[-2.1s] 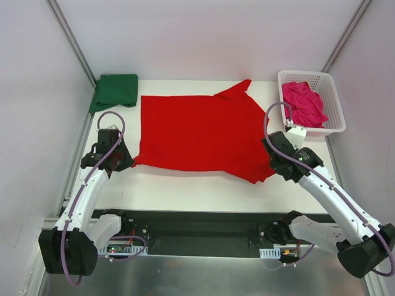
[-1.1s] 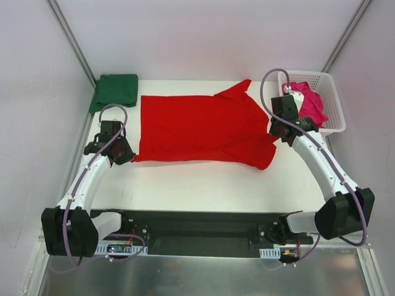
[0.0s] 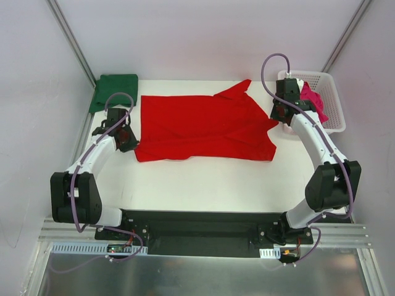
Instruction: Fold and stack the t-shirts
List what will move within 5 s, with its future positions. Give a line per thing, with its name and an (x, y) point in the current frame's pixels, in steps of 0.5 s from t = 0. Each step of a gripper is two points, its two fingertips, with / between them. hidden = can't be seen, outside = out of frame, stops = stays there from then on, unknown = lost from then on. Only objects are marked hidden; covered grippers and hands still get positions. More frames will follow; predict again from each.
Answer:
robot's left gripper: (135, 147)/(135, 147) (137, 141)/(138, 141) (140, 140)/(140, 140) (141, 137)/(142, 137) (142, 136)/(143, 136) (143, 135)/(143, 135) (133, 136)/(151, 128) (130, 135)/(148, 127) (145, 143)/(164, 137) stops
robot's right gripper: (280, 117)/(280, 117) (281, 117)/(281, 117) (280, 118)/(280, 118) (279, 116)/(279, 116) (277, 113)/(277, 113) (275, 113)/(275, 113) (267, 111)/(282, 114) (273, 115)/(288, 119) (257, 140)/(270, 143) (248, 140)/(259, 144) (248, 136)/(257, 140)

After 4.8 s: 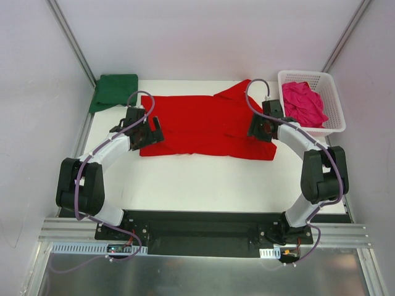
robot's right gripper: (248, 135)/(258, 139) (247, 137)/(257, 140) (248, 137)/(256, 139) (249, 137)/(254, 139) (250, 137)/(255, 138) (252, 138)/(253, 139) (252, 133)/(252, 133) (248, 123)/(248, 123) (241, 119)/(241, 119) (236, 110)/(236, 110) (230, 109)/(238, 112)

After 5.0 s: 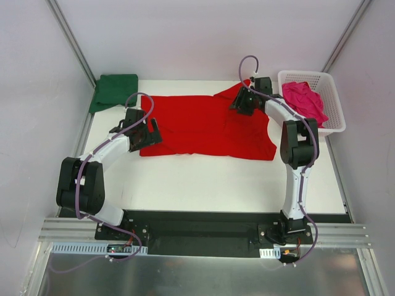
red t-shirt: (207, 125) (207, 125) (207, 125) (207, 125) (207, 125) (207, 125) (207, 125) (207, 125) (208, 126) (206, 130) (206, 133)
robot's left gripper: (141, 147)/(160, 141) (141, 150)/(160, 144) (139, 153)/(158, 147) (140, 154)/(157, 148) (144, 152)/(160, 146) (158, 144)/(159, 144) (159, 147)/(159, 147) (154, 151)/(155, 151) (150, 152)/(151, 152) (147, 158)/(147, 157) (143, 165)/(143, 165)
robot's right gripper: (230, 109)/(237, 112) (242, 120)/(252, 123) (250, 149)/(261, 153) (258, 154)/(267, 158) (251, 153)/(259, 157) (249, 144)/(249, 144) (247, 150)/(247, 150) (249, 152)/(249, 152) (250, 155)/(250, 155) (250, 158)/(250, 158) (252, 162)/(252, 162)

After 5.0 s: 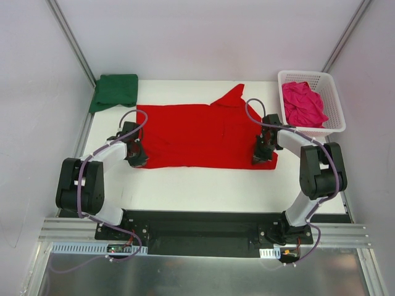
robot's left gripper: (142, 165)/(142, 165) (137, 166)/(138, 166) (131, 162)/(131, 162) (139, 147)/(139, 146) (150, 154)/(150, 153) (153, 159)/(153, 158) (147, 158)/(147, 158) (141, 162)/(141, 162) (137, 163)/(137, 163) (134, 164)/(134, 164) (132, 162)/(132, 161)
robot's right gripper: (253, 163)/(253, 163) (258, 165)/(258, 165) (263, 161)/(263, 161) (253, 151)/(253, 151) (246, 157)/(246, 157) (246, 160)/(246, 160) (253, 160)/(253, 160) (254, 160)/(254, 160) (256, 160)/(256, 160) (262, 160)/(262, 160) (267, 157)/(267, 157)

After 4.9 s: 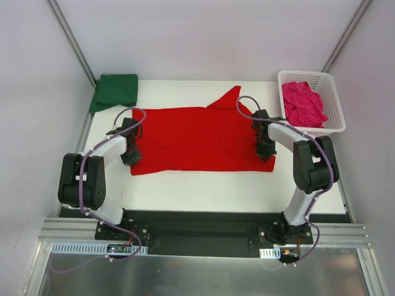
red t-shirt: (202, 137) (202, 137) (202, 137) (202, 137) (202, 137) (202, 137) (202, 137) (204, 139) (206, 143) (208, 146) (209, 146)
robot's left gripper: (132, 164)/(132, 164) (134, 138)/(135, 138) (151, 143)/(153, 143) (142, 131)/(161, 125) (141, 125)/(156, 118) (149, 130)/(154, 128) (149, 129)/(154, 127) (149, 130)/(154, 128) (148, 132)/(152, 130) (148, 132)/(151, 131) (161, 141)/(162, 141)
robot's right gripper: (266, 159)/(266, 159) (263, 145)/(264, 145) (243, 144)/(246, 144) (237, 107)/(244, 109) (251, 103)/(258, 107) (245, 123)/(249, 125) (246, 123)/(246, 123) (248, 134)/(248, 134) (253, 143)/(253, 143) (257, 150)/(257, 150) (256, 139)/(256, 139)

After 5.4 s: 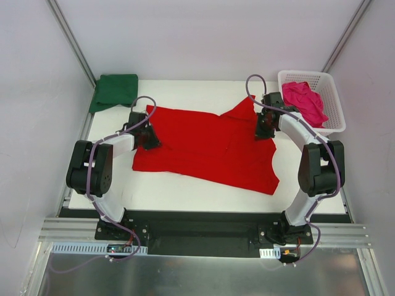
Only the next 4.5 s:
robot's left gripper: (161, 144)/(161, 144) (157, 154)/(157, 153) (154, 160)/(155, 159) (145, 139)/(161, 133) (143, 136)/(159, 129) (134, 124)/(149, 116) (135, 126)/(150, 119) (134, 126)/(148, 119) stops
robot's right gripper: (256, 139)/(256, 139) (256, 139)/(256, 139) (256, 140)/(256, 140) (256, 141)/(256, 141) (253, 133)/(255, 134) (251, 112)/(255, 114) (245, 101)/(250, 103) (245, 99)/(249, 103) (244, 95)/(247, 99) (244, 100)/(247, 103)

